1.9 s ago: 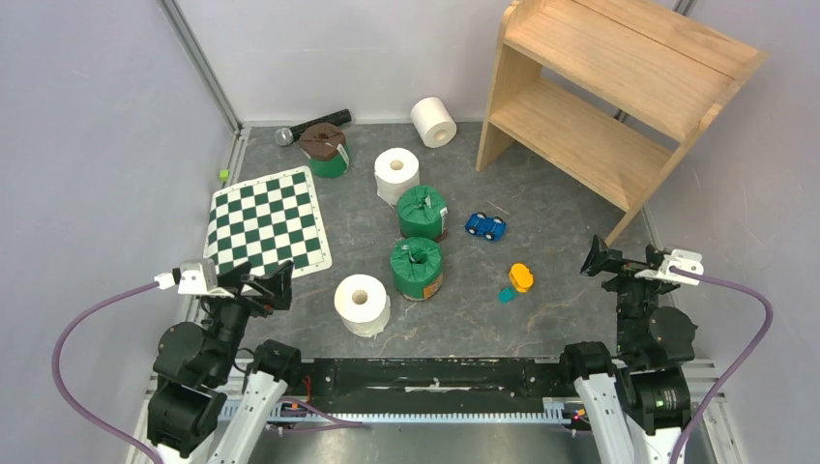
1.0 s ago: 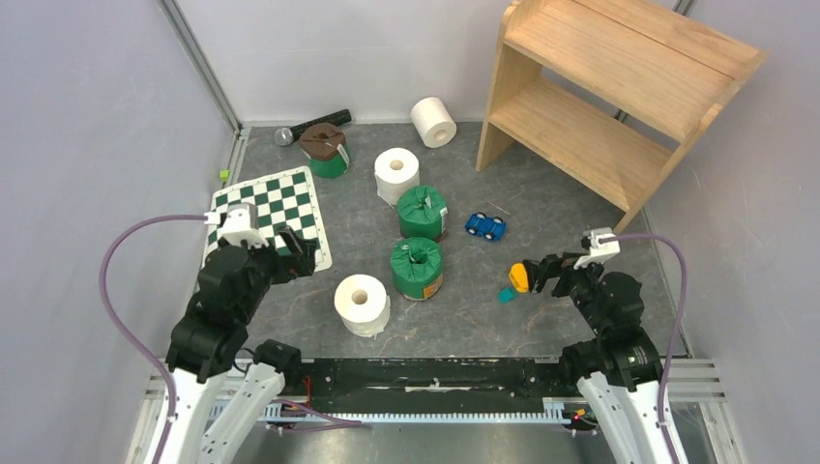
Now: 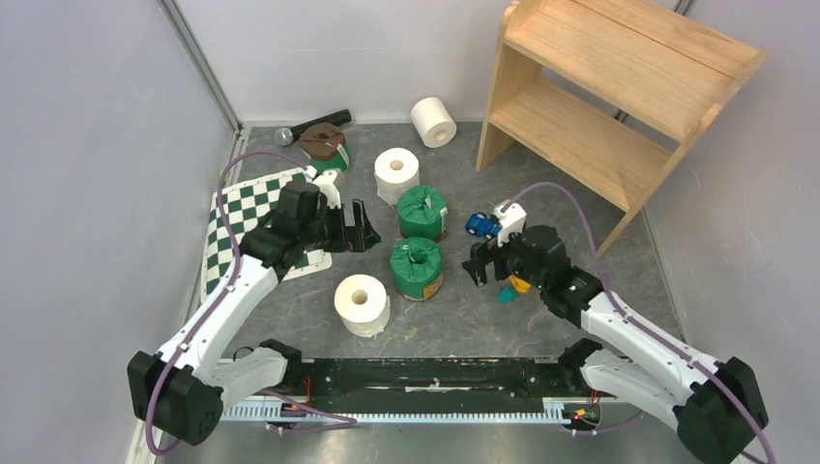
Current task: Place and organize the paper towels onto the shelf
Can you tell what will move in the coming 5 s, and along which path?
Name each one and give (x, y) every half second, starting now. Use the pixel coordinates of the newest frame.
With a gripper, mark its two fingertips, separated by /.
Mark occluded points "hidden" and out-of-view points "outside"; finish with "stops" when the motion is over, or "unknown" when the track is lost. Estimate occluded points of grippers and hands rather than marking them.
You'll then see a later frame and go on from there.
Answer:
green-wrapped paper roll: (416, 268) (416, 268) (416, 268) (415, 269) (415, 271) (418, 269) (425, 262) (427, 260) stops
robot's left gripper: (347, 238)/(378, 239) (368, 244)/(400, 249) (383, 243)/(415, 251) (384, 251)/(413, 261) (394, 257)/(412, 264) (400, 258)/(413, 264) (404, 250)/(418, 256) (407, 250)/(421, 254) (410, 248)/(424, 253) stops
robot's right gripper: (463, 264)/(492, 245) (437, 282)/(463, 252) (448, 291)/(474, 264) (451, 282)/(482, 262) (452, 293)/(480, 269) (436, 298)/(456, 264) (425, 289)/(445, 251) (425, 282)/(447, 243) (426, 278)/(450, 240) (424, 275)/(443, 241) (430, 272)/(446, 243)

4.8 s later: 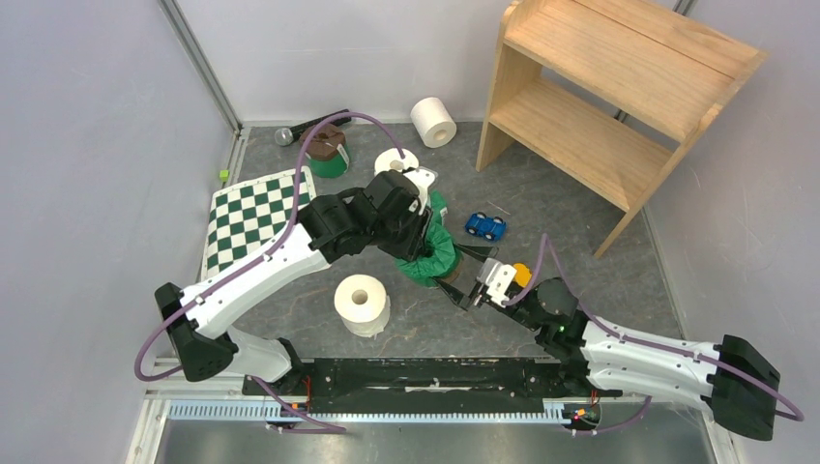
green-wrapped paper roll: (428, 256) (430, 255) (451, 256) (464, 229) (487, 180) (510, 128) (523, 95) (533, 91) (534, 100) (532, 98) (533, 92)
robot's left gripper: (410, 243)/(424, 251) (407, 241)/(429, 253) (385, 225)/(419, 240) (324, 233)/(365, 240) (279, 255)/(317, 255) (276, 258)/(315, 257) (276, 256)/(316, 252) (280, 252)/(322, 248) (285, 250)/(326, 246) stops
robot's right gripper: (429, 271)/(446, 243) (433, 273)/(449, 246) (444, 269)/(462, 246) (454, 246)/(476, 227) (478, 174)/(506, 164) (494, 128)/(520, 122) (510, 91)/(535, 88) (519, 85)/(542, 83) (520, 110)/(542, 108) (524, 109)/(544, 108) (523, 91)/(539, 92)

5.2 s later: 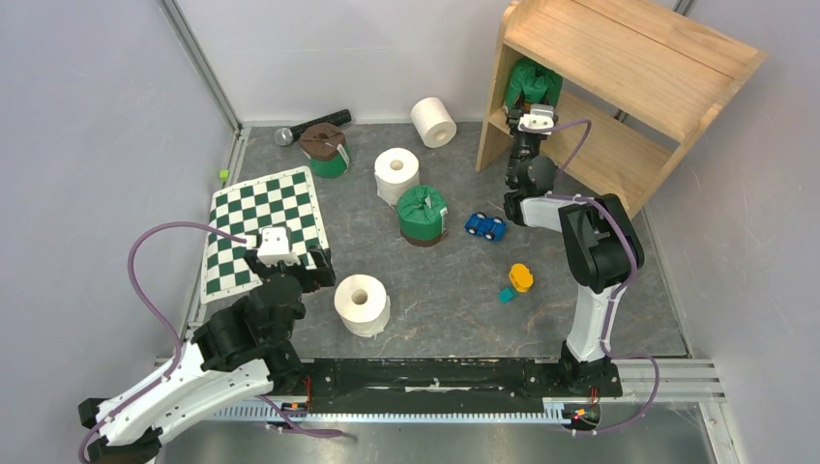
green-wrapped paper roll: (422, 215) (422, 215) (422, 215) (422, 215) (422, 215) (422, 215) (422, 216) (418, 231) (413, 241) (410, 239) (408, 223)
robot's left gripper: (287, 252)/(328, 248) (285, 252)/(325, 248) (291, 251)/(331, 249) (340, 230)/(380, 240) (380, 171)/(409, 192) (408, 171)/(424, 193) (417, 177)/(429, 197) (413, 199)/(426, 211) (395, 216)/(412, 224) (371, 203)/(402, 210) (322, 216)/(360, 221)
robot's right gripper: (521, 90)/(542, 92) (503, 112)/(543, 110) (480, 152)/(522, 141) (470, 205)/(506, 189) (473, 230)/(507, 211) (478, 234)/(513, 215) (479, 238)/(514, 219) (478, 239)/(512, 220) (460, 249)/(489, 225) (426, 270)/(449, 241) (422, 227)/(449, 203)

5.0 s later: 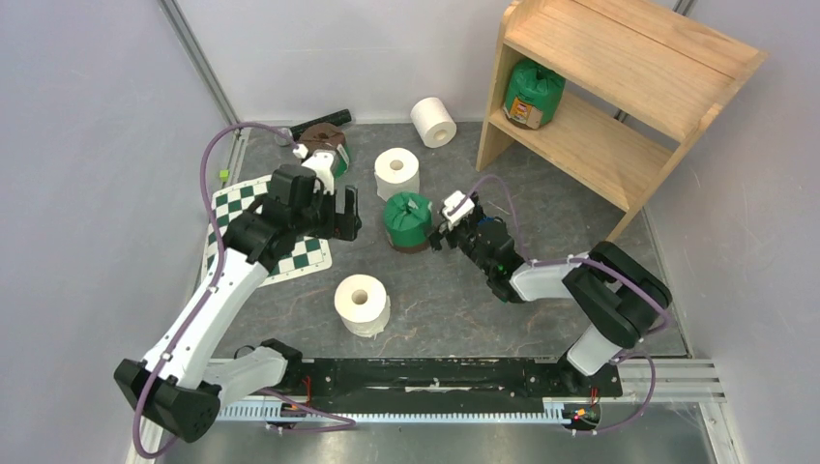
robot's left gripper: (321, 217)/(359, 222) (326, 220)/(362, 226) (369, 171)/(397, 185) (396, 179)/(414, 194) (399, 192)/(405, 198) (393, 206)/(398, 207) stops
robot's right gripper: (423, 223)/(451, 200) (457, 202)/(489, 185) (462, 232)/(493, 210) (461, 245)/(491, 222) (459, 249)/(488, 225) (440, 254)/(467, 227) (415, 249)/(440, 215) (403, 238)/(430, 206) (399, 241)/(424, 207) (397, 233)/(423, 202) (402, 225)/(418, 206)

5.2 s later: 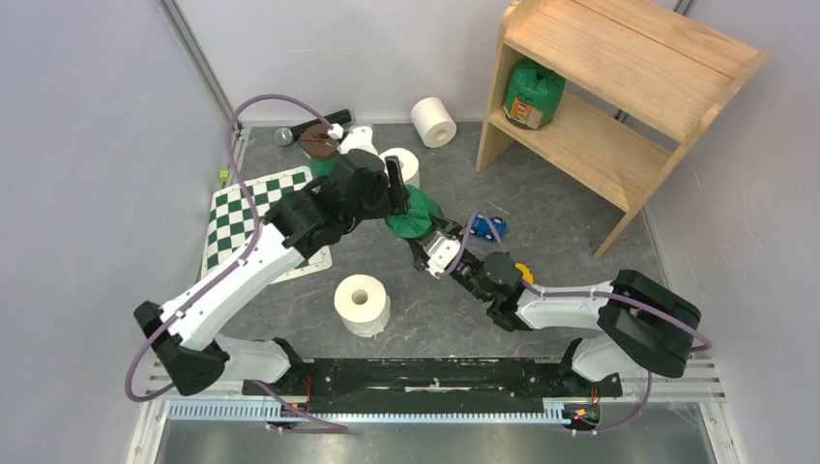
green-wrapped paper roll: (414, 214) (461, 194) (528, 155) (569, 127) (580, 120) stops
robot's left gripper: (376, 197)/(407, 193) (308, 198)/(351, 197) (288, 222)/(331, 220) (285, 220)/(327, 216) (281, 220)/(323, 215) (273, 219)/(315, 212) stops
robot's right gripper: (404, 230)/(420, 211) (449, 205)/(470, 189) (518, 167)/(544, 161) (558, 138)/(585, 138) (566, 118)/(593, 120) (562, 110)/(587, 113) (560, 111)/(589, 114) (557, 112)/(595, 115) (560, 116)/(591, 117) (554, 116)/(595, 119) (564, 123)/(610, 129)

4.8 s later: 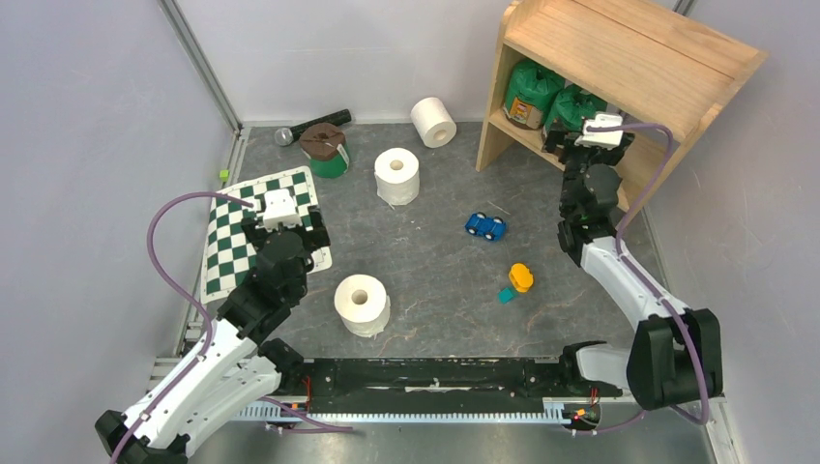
green and brown wrapped roll: (325, 150) (325, 150) (325, 150) (325, 150) (325, 150) (325, 150) (325, 150) (340, 145) (359, 145) (398, 174) (409, 173)
robot's left gripper: (271, 221)/(313, 213) (278, 220)/(319, 212) (296, 208)/(337, 203) (291, 165)/(328, 155) (278, 141)/(307, 129) (294, 148)/(320, 137) (303, 147)/(320, 139) (316, 149)/(324, 145) (332, 148)/(337, 141) (374, 181)/(376, 173) (396, 180)/(395, 171)
robot's right gripper: (561, 117)/(607, 122) (536, 152)/(581, 146) (502, 228)/(537, 206) (494, 250)/(524, 224) (498, 246)/(530, 224) (505, 240)/(540, 222) (505, 241)/(539, 224) (502, 239)/(536, 219) (484, 232)/(513, 204) (462, 235)/(487, 199) (440, 232)/(460, 193)

